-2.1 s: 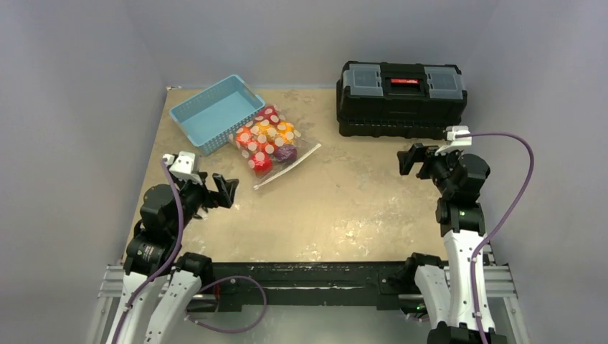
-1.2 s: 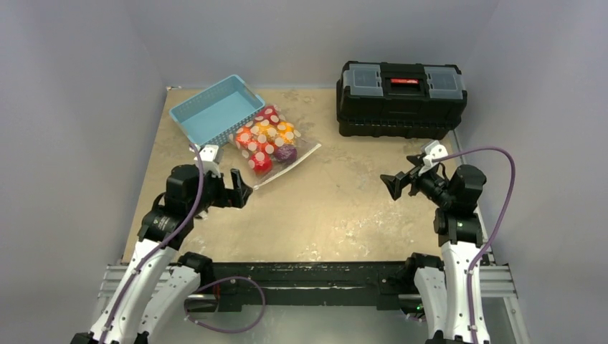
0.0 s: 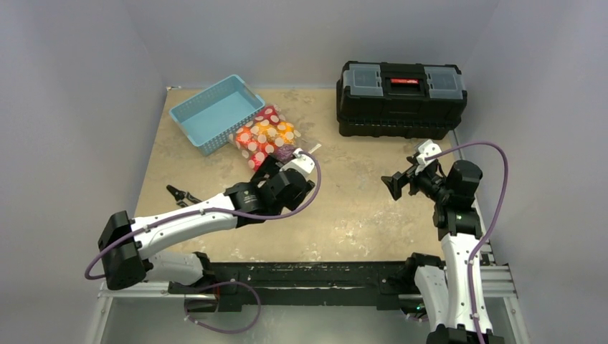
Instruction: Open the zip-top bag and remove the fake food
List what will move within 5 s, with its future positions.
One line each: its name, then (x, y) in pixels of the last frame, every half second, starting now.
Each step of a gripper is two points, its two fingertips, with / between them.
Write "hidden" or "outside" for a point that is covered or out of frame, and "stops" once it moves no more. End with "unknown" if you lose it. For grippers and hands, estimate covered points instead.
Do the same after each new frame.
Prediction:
polka-dot zip-top bag of fake food: (273, 144) (273, 144) (273, 144) (272, 144) (269, 143) (284, 162) (301, 185) (306, 198) (309, 199) (317, 192) (325, 187)
red fake apple: (260, 163) (260, 163) (260, 163) (260, 163) (257, 163) (271, 174) hidden (294, 218) (295, 217) (306, 204) (314, 194)
robot's left gripper: (269, 172)/(293, 190) (290, 171)/(301, 182) (286, 165)/(293, 171) (281, 169)/(284, 171) (278, 170)/(278, 170) (298, 173)/(298, 173) (317, 194)/(317, 194) (323, 206)/(323, 206) (324, 208)/(324, 208) (298, 196)/(316, 216) (279, 199)/(297, 223)
robot's right gripper: (383, 176)/(405, 158) (382, 176)/(405, 159) (382, 177)/(403, 160) (382, 176)/(404, 160) (383, 176)/(405, 160) (375, 190)/(391, 167) (362, 206)/(362, 175) (345, 207)/(340, 185) (336, 199)/(336, 195) (343, 189)/(343, 189) (353, 179)/(353, 179)

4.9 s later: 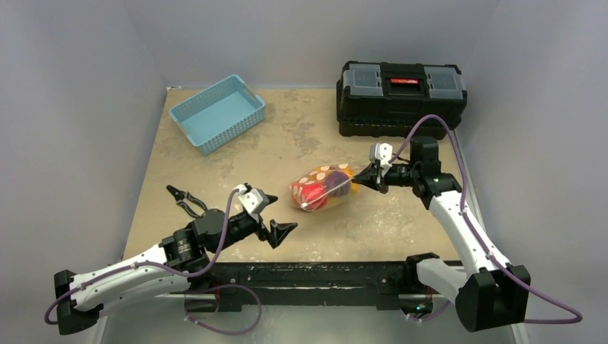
robot's left gripper: (279, 199)/(297, 223) (285, 198)/(301, 225) (296, 193)/(311, 221) (301, 185)/(316, 206) (310, 189)/(311, 190) (310, 187)/(310, 187) (319, 189)/(319, 189) (323, 189)/(323, 189) (325, 190)/(325, 190) (324, 191)/(324, 191) (318, 190)/(318, 190)
robot's right gripper: (352, 180)/(352, 180) (355, 176)/(355, 176) (355, 173)/(355, 173) (355, 173)/(355, 173) (355, 173)/(355, 173) (351, 186)/(353, 172) (327, 191)/(324, 172) (322, 192)/(319, 182) (320, 192)/(319, 186) stops

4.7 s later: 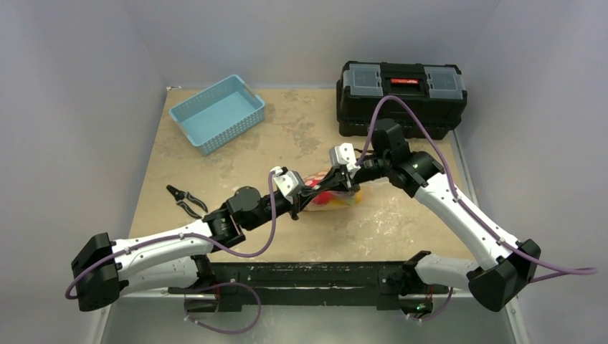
robot's left gripper: (321, 190)/(321, 190) (317, 189)/(317, 189) (314, 187)/(314, 187) (311, 185)/(311, 185) (309, 184)/(309, 184) (305, 185)/(305, 185) (302, 185)/(302, 185) (301, 186)/(301, 186) (298, 185)/(298, 185) (294, 185)/(294, 185) (290, 185)/(290, 185)
robot's right gripper: (318, 187)/(318, 187) (319, 186)/(319, 186) (324, 184)/(324, 184) (331, 180)/(331, 180) (340, 176)/(340, 176) (344, 175)/(344, 175) (350, 174)/(350, 174) (353, 173)/(353, 173) (356, 172)/(356, 172) (363, 170)/(363, 170) (372, 165)/(372, 165)

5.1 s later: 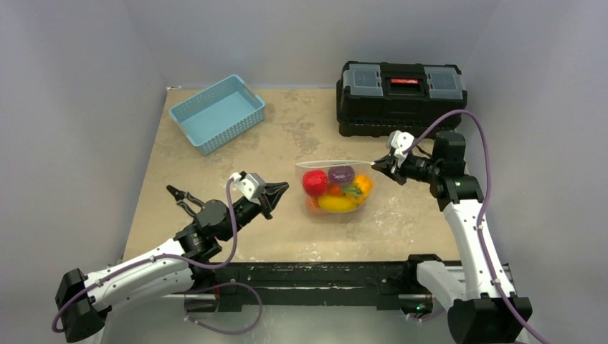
red fake apple: (314, 182) (315, 183) (316, 183) (316, 181) (316, 179) (315, 180) (314, 181) (314, 179) (308, 174) (305, 172) (301, 176)
robot's left gripper: (288, 184)/(288, 184) (288, 170)/(303, 199) (318, 163)/(321, 191) (322, 162)/(325, 182) (314, 146)/(321, 174) (320, 150)/(325, 175) (327, 156)/(329, 167) (326, 165)/(326, 165) (319, 159)/(319, 159) (315, 157)/(315, 157) (313, 167)/(313, 167)
robot's right gripper: (373, 164)/(373, 164) (373, 165)/(373, 165) (373, 166)/(373, 166) (373, 166)/(373, 166) (373, 167)/(373, 167) (372, 168)/(372, 168) (372, 169)/(372, 169) (372, 169)/(372, 169) (374, 167)/(374, 167) (374, 174)/(377, 165) (342, 180)/(343, 160)

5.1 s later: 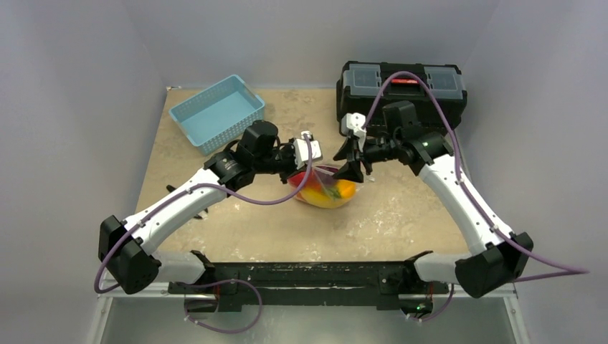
polka-dot zip-top bag of fake food: (326, 184) (326, 184) (326, 184) (327, 185) (342, 181) (363, 174) (372, 171) (371, 173) (370, 175) stops
red fake apple: (300, 178) (300, 178) (300, 179) (304, 183) (325, 180) (348, 171) (357, 167) (354, 169) (356, 171) (356, 167) (357, 162)
robot's left gripper: (312, 168)/(312, 168) (312, 168)/(312, 168) (312, 169)/(312, 169) (314, 168)/(315, 171) (313, 153)/(327, 173) (306, 171)/(321, 174) (325, 188)/(343, 191) (347, 177)/(370, 189) (355, 173)/(377, 186) (338, 166)/(363, 180) (338, 158)/(360, 173)
robot's right gripper: (334, 176)/(334, 161) (332, 165)/(333, 156) (331, 165)/(333, 158) (330, 163)/(330, 163) (355, 154)/(355, 154) (380, 144)/(380, 144) (388, 142)/(388, 142) (379, 149)/(379, 149) (378, 149)/(378, 149) (375, 152)/(375, 152) (373, 154)/(373, 154)

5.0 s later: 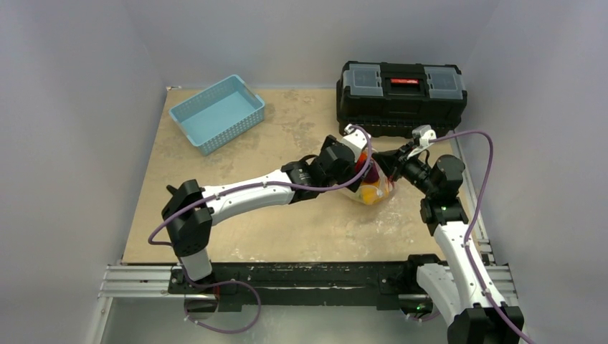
robot's left gripper: (338, 158)/(360, 173) (335, 153)/(356, 169) (341, 149)/(358, 167) (342, 147)/(359, 165) (352, 149)/(358, 155) (350, 155)/(352, 157) (354, 163)/(367, 171) (359, 174)/(372, 177) (361, 177)/(377, 177) (363, 175)/(380, 173) (365, 174)/(382, 173)
robot's right gripper: (373, 154)/(373, 154) (373, 154)/(373, 154) (371, 155)/(371, 155) (371, 156)/(371, 156) (371, 156)/(371, 156) (371, 156)/(371, 156) (371, 157)/(371, 157) (370, 158)/(370, 158) (366, 162)/(366, 162) stops

